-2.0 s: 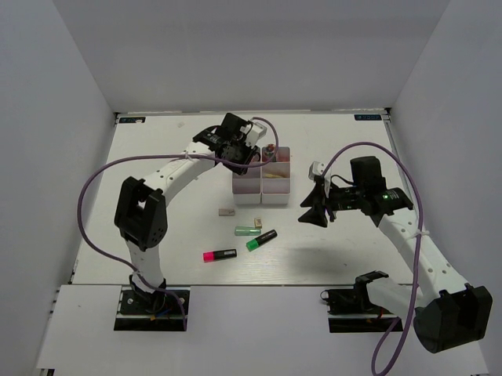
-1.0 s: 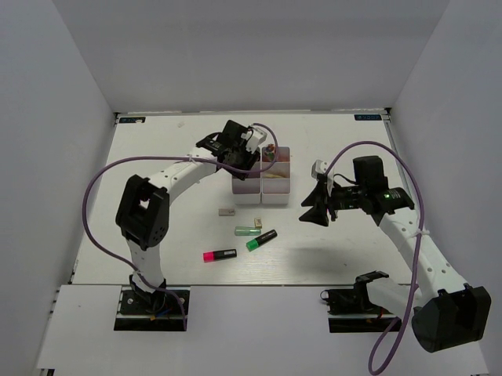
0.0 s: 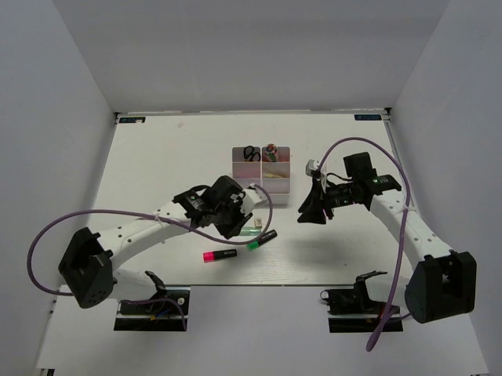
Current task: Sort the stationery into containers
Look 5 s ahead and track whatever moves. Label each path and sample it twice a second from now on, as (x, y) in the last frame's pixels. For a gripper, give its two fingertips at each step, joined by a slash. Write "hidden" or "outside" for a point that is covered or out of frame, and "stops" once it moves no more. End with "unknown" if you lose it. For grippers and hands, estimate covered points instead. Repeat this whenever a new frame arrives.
robot's left gripper: (236, 229)/(238, 233) (245, 223)/(251, 237) (244, 227)/(249, 241) (245, 229)/(247, 235) (243, 189)/(247, 195) (245, 171)/(249, 176) (242, 169)/(246, 175) (241, 164)/(248, 174) (217, 186)/(231, 201) (215, 203)/(230, 215) (221, 204)/(232, 218)
robot's right gripper: (297, 219)/(298, 211) (297, 222)/(298, 212) (299, 222)/(300, 211) (300, 221)/(301, 210) (301, 213)/(301, 213) stops

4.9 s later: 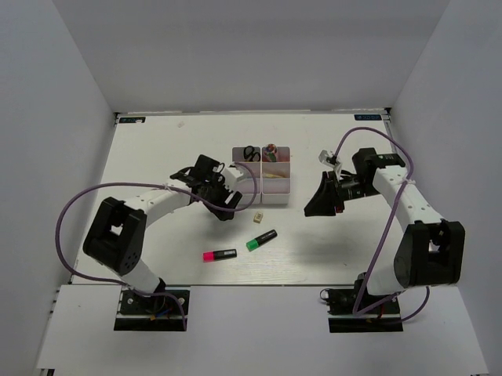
robot's left gripper: (221, 204)/(233, 217) (223, 205)/(232, 218) (224, 209)/(227, 213) (223, 197)/(226, 202) (242, 181)/(245, 185) (245, 179)/(248, 185) (247, 182)/(247, 182) (248, 206)/(260, 213) (249, 210)/(261, 215) (254, 214)/(266, 218) (258, 217)/(263, 218)
robot's right gripper: (304, 213)/(304, 210) (305, 206)/(304, 202) (308, 210)/(307, 206) (308, 209)/(308, 205) (309, 206)/(309, 206) (309, 205)/(309, 205) (309, 206)/(309, 204) (313, 201)/(313, 201) (316, 196)/(316, 196) stops

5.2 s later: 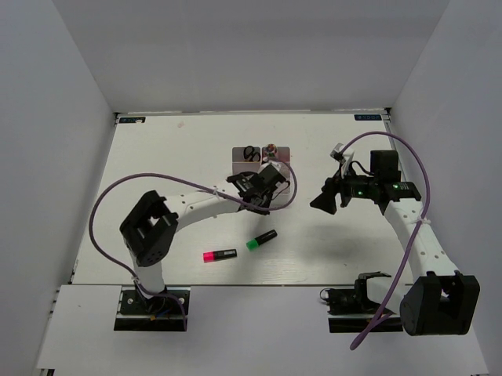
robot's left gripper: (257, 206)/(262, 208) (251, 177)/(256, 178) (247, 183)/(252, 184) (242, 184)/(253, 187) (244, 181)/(253, 183) (183, 199)/(210, 202) (169, 221)/(195, 221) (162, 224)/(188, 222) (160, 223)/(186, 221) stops
robot's right gripper: (310, 202)/(321, 189) (315, 197)/(315, 197) (315, 197)/(315, 197) (310, 204)/(320, 191) (310, 202)/(310, 202) (290, 241)/(284, 225) (270, 245)/(262, 230) (257, 252)/(248, 237) (254, 249)/(252, 246) (254, 248)/(252, 243) (254, 200)/(255, 194)

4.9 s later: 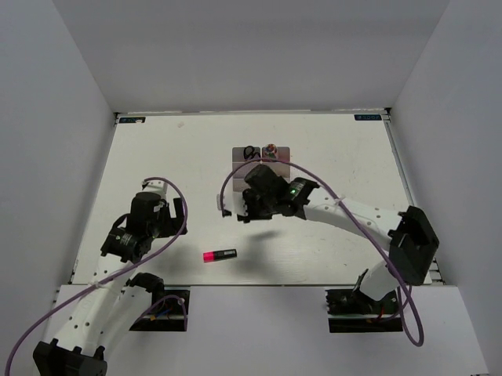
green-capped black highlighter: hidden hidden (276, 179) (277, 176) (279, 177) (277, 185) (275, 190) stops
pink-capped black highlighter: (220, 255) (220, 255) (220, 255) (220, 255) (220, 255) (220, 255) (220, 255) (220, 255) (219, 254) (240, 212) (272, 171)
robot's left gripper: (158, 224)/(184, 222) (158, 224)/(184, 223) (159, 225)/(185, 223) (159, 226)/(185, 224) (160, 226)/(185, 224) (195, 232)/(196, 232) (218, 241)/(230, 256) (223, 242)/(229, 256) (226, 249)/(228, 255) (237, 211)/(241, 216) (270, 163)/(276, 166)
robot's right gripper: (251, 214)/(250, 208) (268, 171)/(271, 167) (269, 172)/(272, 168) (268, 169)/(271, 166) (272, 169)/(275, 165) (275, 174)/(275, 174) (284, 206)/(286, 198) (289, 214)/(289, 214) (293, 212)/(293, 212) (301, 204)/(301, 204) (306, 200)/(306, 200)

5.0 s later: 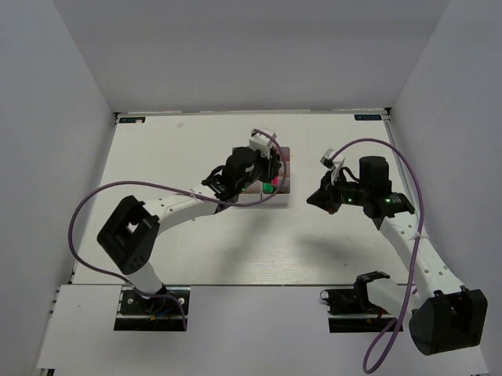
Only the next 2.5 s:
pink-capped black highlighter: (275, 169) (278, 173) (278, 177) (278, 183) stops
robot's left gripper: (275, 161)/(281, 164) (280, 158)/(286, 160) (276, 167)/(282, 169) (275, 170)/(286, 174) (275, 171)/(289, 177) (196, 193)/(222, 202)
robot's right gripper: (307, 200)/(307, 200) (310, 197)/(310, 197) (312, 196)/(312, 196) (314, 194)/(314, 194) (308, 201)/(321, 188) (318, 188)/(337, 184)

